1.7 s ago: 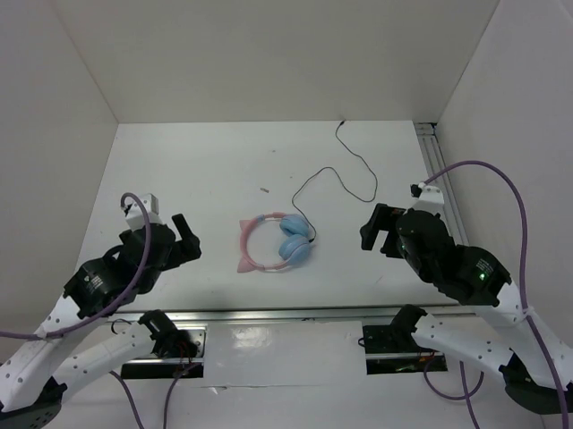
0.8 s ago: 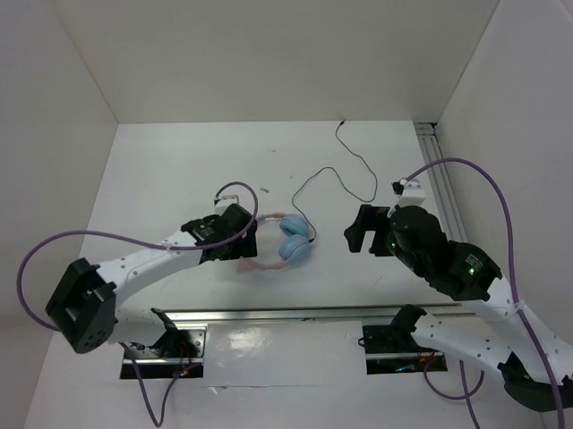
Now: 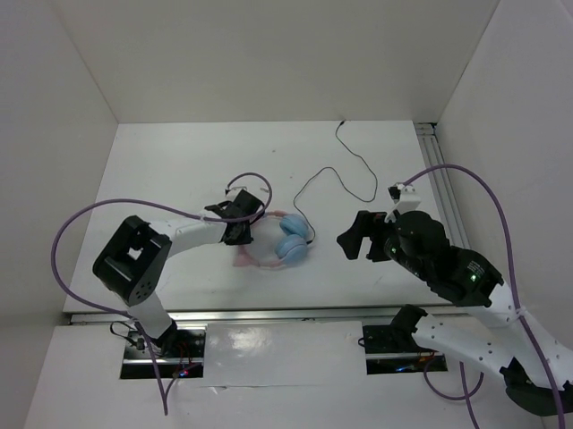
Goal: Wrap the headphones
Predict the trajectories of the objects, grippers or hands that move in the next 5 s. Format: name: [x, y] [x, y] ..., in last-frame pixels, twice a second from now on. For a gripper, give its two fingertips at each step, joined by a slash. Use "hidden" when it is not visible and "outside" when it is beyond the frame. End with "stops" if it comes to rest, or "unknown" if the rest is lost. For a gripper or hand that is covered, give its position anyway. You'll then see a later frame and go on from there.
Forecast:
pink and blue cat-ear headphones with black cable: [273, 241] [255, 219] [228, 207] [200, 197] [198, 202] [226, 223] [261, 249] [279, 261] [276, 259] [271, 258] [278, 251]
robot's left gripper: [237, 241]/[243, 240] [218, 233]/[219, 233] [166, 201]/[167, 201] [152, 201]/[153, 201] [149, 205]/[149, 204] [192, 218]/[193, 218] [225, 231]/[225, 231] [255, 244]/[256, 244] [249, 242]/[249, 243] [238, 237]/[238, 238] [247, 227]/[248, 227]
robot's right gripper: [338, 237]/[369, 235] [313, 232]/[340, 226] [281, 216]/[305, 199] [261, 215]/[280, 196] [275, 209]/[275, 209] [291, 202]/[291, 202] [299, 205]/[299, 205] [294, 213]/[294, 213] [288, 214]/[288, 214] [266, 224]/[266, 222] [253, 233]/[255, 224]

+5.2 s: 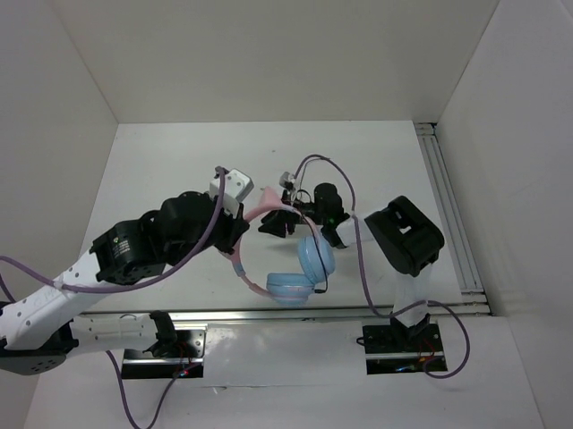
pink and blue cat-ear headphones with black cable: [280, 248] [270, 206] [254, 168] [238, 155] [248, 174] [261, 211] [274, 254] [276, 271] [275, 252] [280, 229] [272, 204]
robot's left gripper: [247, 223]/[248, 223] [229, 201]/[230, 201] [211, 175]/[212, 174] [197, 167]/[198, 167] [210, 174]/[211, 174] [229, 195]/[229, 195] [248, 244]/[249, 245] [250, 251]/[251, 251] [243, 230]/[244, 231] [244, 206]/[245, 207] [228, 195]/[229, 195]
robot's right gripper: [258, 229]/[260, 221] [265, 238]/[265, 238] [254, 242]/[254, 242] [247, 265]/[247, 265] [239, 247]/[239, 247] [276, 213]/[276, 213] [302, 190]/[302, 190] [316, 182]/[316, 182] [316, 185]/[316, 185] [272, 205]/[275, 201] [261, 224]/[262, 223]

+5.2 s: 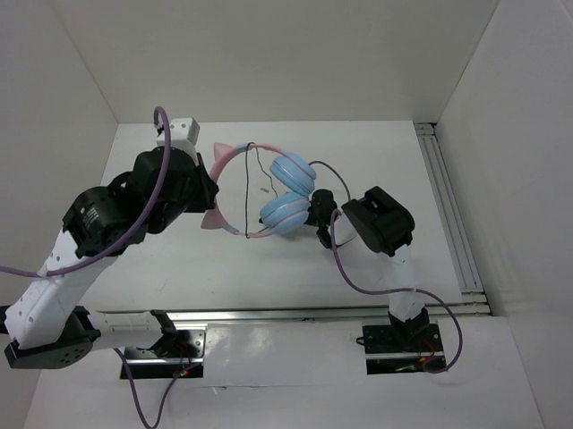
pink and blue cat-ear headphones with black cable: [263, 190] [248, 177] [235, 166] [236, 173] [251, 204] [267, 234] [270, 252] [260, 258] [253, 250] [251, 246] [249, 243]
robot's left gripper: [214, 186]/[215, 186] [188, 159]/[189, 159] [188, 173]/[188, 172] [190, 176]/[190, 176] [228, 201]/[229, 202] [237, 238]/[238, 238] [240, 241]/[241, 241] [224, 241]/[225, 242] [216, 233]/[216, 233] [213, 230]/[213, 230] [210, 229]/[211, 229]
robot's right gripper: [259, 220]/[260, 219] [261, 230]/[261, 230] [243, 256]/[243, 256] [231, 271]/[231, 271] [261, 222]/[261, 222] [295, 210]/[295, 210] [318, 188]/[318, 188] [289, 218]/[289, 218] [264, 236]/[265, 234] [261, 241]/[263, 237] [267, 245]/[270, 241]

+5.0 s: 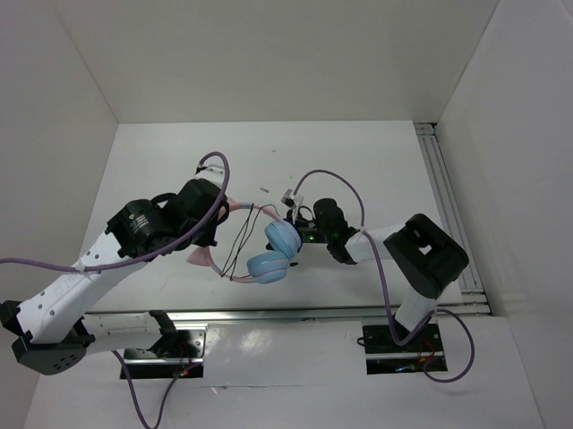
pink and blue cat-ear headphones with black cable: [249, 243] [248, 244] [256, 233] [274, 212] [275, 209] [246, 219] [247, 220] [275, 206] [282, 204] stops
robot's left gripper: [210, 229]/[211, 229] [210, 230]/[211, 230] [210, 228]/[211, 229] [237, 211]/[237, 211] [242, 215]/[242, 215] [212, 236]/[212, 236] [216, 240]/[216, 240] [245, 221]/[246, 221] [254, 216]/[254, 216] [249, 221]/[272, 211] [232, 204]/[261, 193]
robot's right gripper: [266, 246]/[269, 241] [273, 238]/[276, 234] [275, 234]/[276, 233] [278, 241]/[279, 241] [284, 236]/[285, 236] [264, 244]/[265, 244] [262, 244]/[263, 244] [256, 264]/[259, 264] [257, 266]/[280, 265] [284, 248]/[311, 248] [293, 233]/[325, 230]

